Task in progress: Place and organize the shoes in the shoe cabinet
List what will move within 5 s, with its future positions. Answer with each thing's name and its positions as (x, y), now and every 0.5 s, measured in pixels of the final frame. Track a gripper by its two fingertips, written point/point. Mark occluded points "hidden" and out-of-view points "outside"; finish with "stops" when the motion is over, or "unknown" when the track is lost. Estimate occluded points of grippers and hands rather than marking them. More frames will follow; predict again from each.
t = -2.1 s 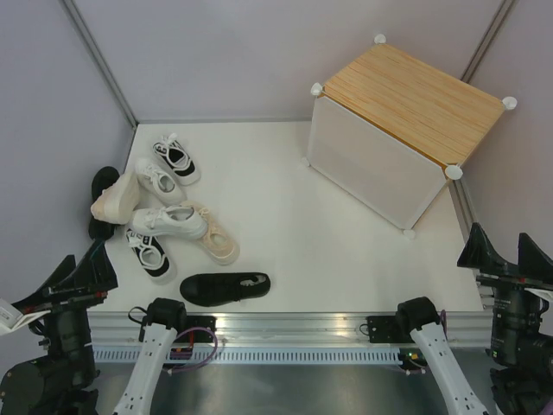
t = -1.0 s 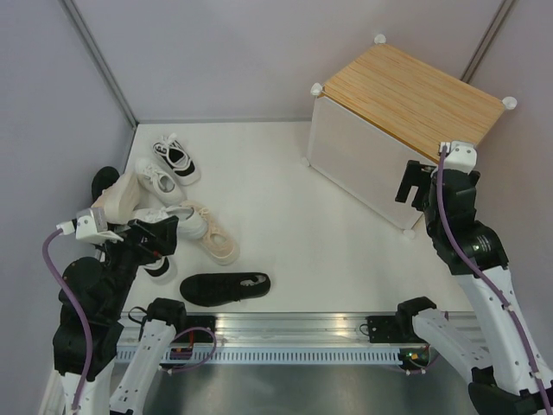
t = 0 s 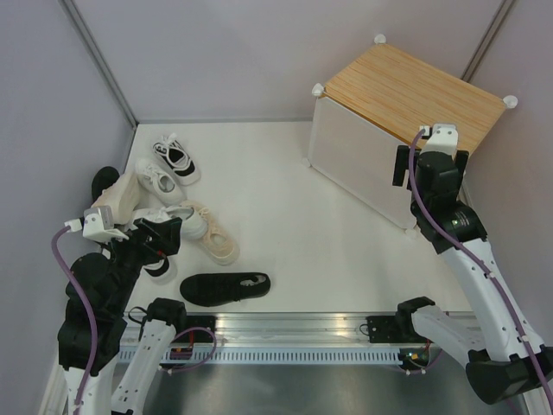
translucent white cabinet door: (373, 162) (373, 162) (373, 162) (373, 162) (370, 162) (367, 162) (350, 170) (330, 177) (300, 180) (274, 176) (264, 172)
robot's left gripper: (150, 224)/(179, 216) (150, 224)/(179, 216) (150, 224)/(179, 216) (150, 225)/(178, 217) (150, 225)/(178, 217) (150, 225)/(179, 218) (151, 225)/(180, 218) (155, 225)/(183, 219) (161, 225)/(189, 220) (163, 225)/(191, 221) (180, 218)/(207, 218)
robot's right gripper: (408, 165)/(446, 169) (408, 167)/(446, 170) (408, 168)/(446, 169) (409, 171)/(446, 169) (408, 171)/(445, 168) (395, 175)/(432, 168) (364, 187)/(394, 174) (328, 196)/(350, 182) (280, 194)/(299, 180) (246, 172)/(267, 159) (233, 122)/(259, 112)

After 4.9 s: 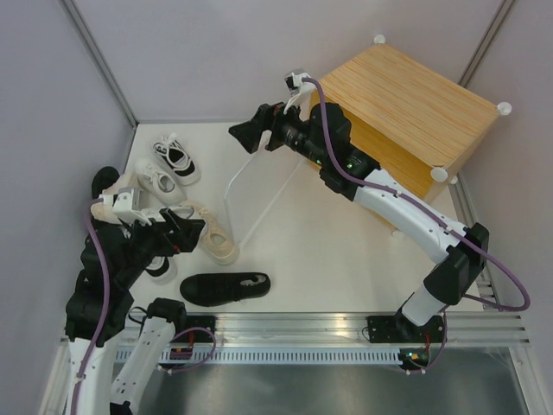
translucent white cabinet door: (264, 172) (264, 172) (264, 172) (256, 161) (247, 149) (246, 132) (245, 114) (254, 104) stops
black sneaker with white laces: (176, 160) (176, 160) (176, 160) (176, 159) (175, 158) (170, 147) (164, 135) (176, 118) stops
robot's left gripper: (175, 221)/(203, 219) (208, 217)/(227, 221) (228, 205)/(245, 206) (226, 190)/(249, 186) (224, 152)/(253, 147) (238, 119)/(266, 116) (250, 99)/(275, 98) (254, 102)/(278, 102) (211, 98)/(240, 91) (167, 135)/(191, 117) (178, 135)/(196, 117)
robot's right gripper: (232, 129)/(256, 118) (262, 138)/(290, 127) (336, 171)/(364, 163) (347, 183)/(377, 175) (353, 189)/(384, 180) (357, 194)/(388, 184) (348, 196)/(379, 186) (342, 198)/(373, 187) (337, 204)/(367, 191) (344, 207)/(374, 194) (333, 216)/(362, 202)

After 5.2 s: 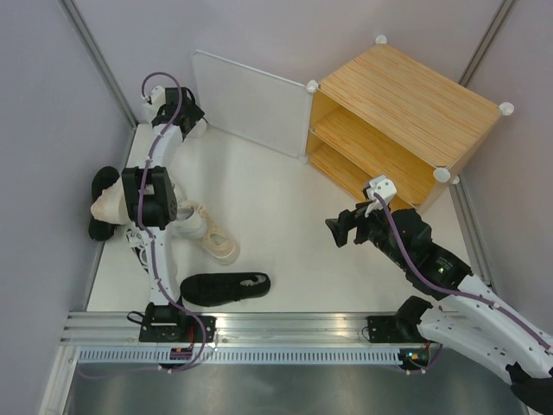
black sneaker with white laces: (175, 118) (175, 118) (175, 118) (175, 118) (175, 118) (174, 118) (172, 118) (164, 122) (152, 136) (155, 139) (158, 142)
robot's left gripper: (179, 134)/(196, 116) (183, 132)/(195, 117) (168, 155)/(176, 141) (171, 155)/(182, 135) (187, 139)/(199, 118) (191, 132)/(199, 118) (191, 131)/(198, 120) (182, 133)/(188, 124) (160, 162)/(160, 162) (153, 159)/(158, 148) (150, 147)/(158, 129)

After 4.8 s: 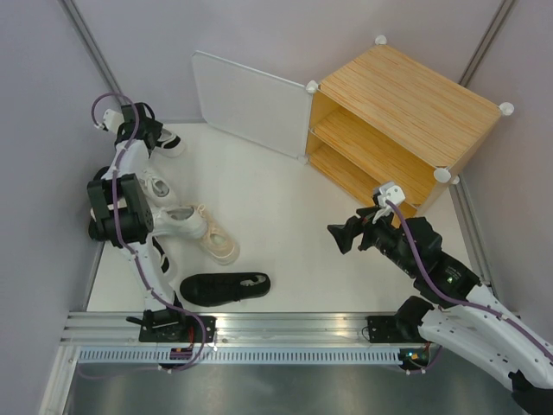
black sneaker with white laces: (157, 141) (159, 143) (181, 159) (216, 183) stops
robot's left gripper: (148, 147)/(156, 129) (160, 148)/(160, 146) (180, 164)/(180, 164) (206, 199)/(214, 191) (170, 189)/(191, 171) (155, 231)/(175, 210) (162, 231)/(179, 213) (163, 231)/(180, 213) (164, 231)/(180, 215) (163, 235)/(177, 221) (172, 228)/(172, 228)
robot's right gripper: (328, 225)/(355, 211) (324, 227)/(350, 212) (328, 227)/(354, 212) (333, 232)/(357, 214) (328, 239)/(351, 221) (324, 245)/(346, 227) (323, 247)/(344, 228) (322, 248)/(344, 229) (322, 249)/(343, 230) stops

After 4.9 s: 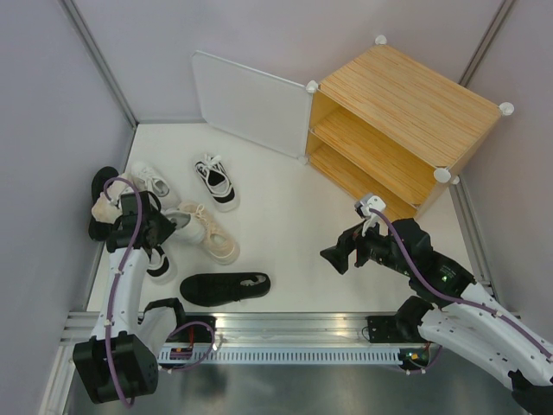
white sneaker: (168, 224) (173, 223) (195, 215) (224, 207) (284, 217) (329, 240) stops
beige platform sneaker: (117, 199) (124, 198) (137, 201) (145, 202) stops
robot's left gripper: (171, 229)/(172, 228) (174, 227)/(174, 227) (192, 220)/(192, 220) (213, 206)/(213, 206) (276, 218)/(276, 218) (321, 245)/(324, 246) (298, 209)/(321, 219) (193, 171)/(221, 164) (172, 206)/(201, 197) (168, 204)/(197, 195) (168, 204)/(197, 195)
robot's right gripper: (321, 252)/(342, 233) (321, 252)/(342, 233) (322, 252)/(342, 233) (322, 251)/(343, 232) (330, 241)/(354, 227) (338, 237)/(366, 228) (333, 240)/(360, 233) (322, 253)/(346, 246) (305, 271)/(326, 261) (301, 262)/(321, 251) (298, 261)/(313, 251)

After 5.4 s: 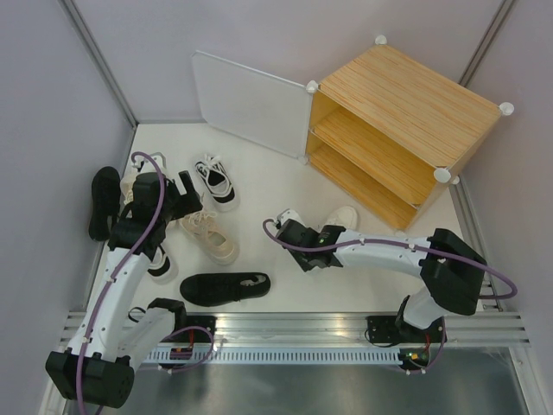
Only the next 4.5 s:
white sneaker: (331, 239) (334, 223) (371, 176) (398, 168) (405, 165) (405, 166) (405, 166) (405, 166) (406, 165) (410, 161)
robot's right gripper: (305, 261)/(309, 257) (314, 253)/(314, 253) (346, 206)/(346, 206) (374, 186)/(375, 186) (386, 180)/(389, 178) (390, 176)/(403, 170) (387, 170)/(418, 162) (390, 175)/(427, 179) (370, 191)/(400, 199) (371, 181)/(400, 196)

